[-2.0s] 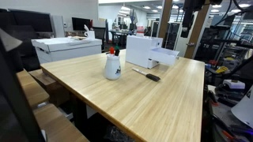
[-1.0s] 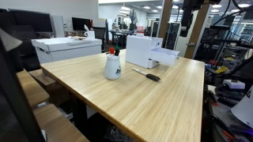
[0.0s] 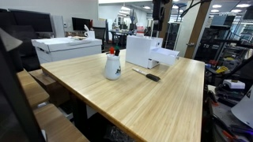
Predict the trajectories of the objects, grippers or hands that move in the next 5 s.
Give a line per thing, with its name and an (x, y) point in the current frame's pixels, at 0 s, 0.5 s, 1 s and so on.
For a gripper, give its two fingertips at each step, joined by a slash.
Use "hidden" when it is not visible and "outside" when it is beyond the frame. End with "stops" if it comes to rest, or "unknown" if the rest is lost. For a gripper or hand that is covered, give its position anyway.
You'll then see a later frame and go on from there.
gripper: (160, 31)/(156, 31) (154, 32)/(150, 32) (152, 40)/(147, 41) (153, 48)/(146, 51) (155, 53)/(147, 55) (155, 53)/(147, 55) (155, 54)/(147, 57) (152, 57)/(143, 61) (149, 60)/(139, 62) (152, 66)/(143, 70) (153, 67)/(144, 71)

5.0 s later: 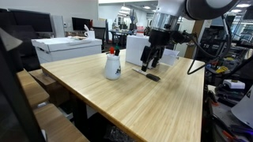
gripper: (153, 67)/(144, 71) (154, 72)/(144, 76) (156, 74)/(145, 78) (157, 75)/(146, 80) (157, 77)/(147, 82) (157, 77)/(147, 82) (157, 76)/(147, 81) (155, 76)/(146, 80) (152, 77)/(148, 78) (156, 78)/(154, 79) (157, 78)/(156, 79)

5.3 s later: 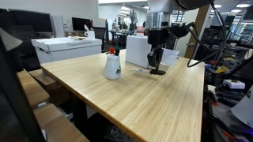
foam brush with wooden handle: (149, 71) (148, 69) (150, 69) (148, 66) (144, 65) (141, 63) (137, 61) (136, 60) (135, 59) stops
gripper: (155, 73)/(154, 74) (155, 70)/(154, 71) (157, 69)/(157, 71) (155, 65)/(155, 67) (151, 61)/(151, 63) (147, 60)/(147, 62) (144, 58)/(143, 59) (143, 57)/(142, 58) (142, 56)/(141, 57) stops

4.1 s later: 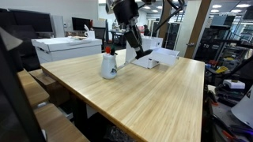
foam brush with wooden handle: (135, 59) (135, 59) (134, 59) (134, 58) (133, 56) (131, 54) (136, 64) (143, 75) (146, 80) stops
gripper: (142, 56)/(141, 57) (141, 55)/(141, 57) (141, 54)/(140, 56) (139, 53)/(139, 54) (138, 51)/(137, 52) (137, 49)/(135, 50) (134, 47)/(133, 48) (135, 48)/(132, 50) (142, 58)/(139, 63) (150, 68)/(150, 77) (161, 76)/(162, 87)

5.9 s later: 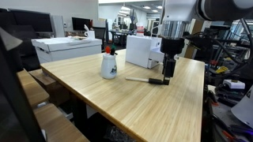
foam brush with wooden handle: (146, 80) (146, 80) (146, 80) (146, 80) (146, 80) (151, 75) (157, 69) (162, 54) (160, 37) (151, 29) (144, 28)
gripper: (164, 75)/(165, 84) (165, 75)/(165, 85) (164, 76)/(164, 84) (164, 78)/(164, 84) (161, 80)/(161, 85) (159, 82)/(159, 84) (171, 74)/(171, 75) (183, 49)/(183, 49) (181, 31)/(182, 31) (170, 24)/(170, 24) (160, 21)/(160, 21)

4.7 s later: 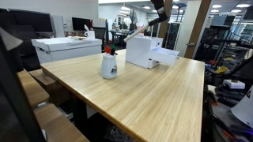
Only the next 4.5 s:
foam brush with wooden handle: (147, 27) (142, 28) (137, 30) (132, 32) (129, 33) (127, 34) (126, 32) (126, 29) (126, 29) (127, 33)
gripper: (164, 21)/(164, 21) (157, 21)/(157, 21) (152, 22)/(151, 22) (147, 23)/(147, 23) (144, 25)/(144, 25) (142, 26)/(142, 26) (142, 24)/(141, 24) (142, 20)/(142, 20) (142, 20)/(142, 20) (143, 23)/(143, 23)

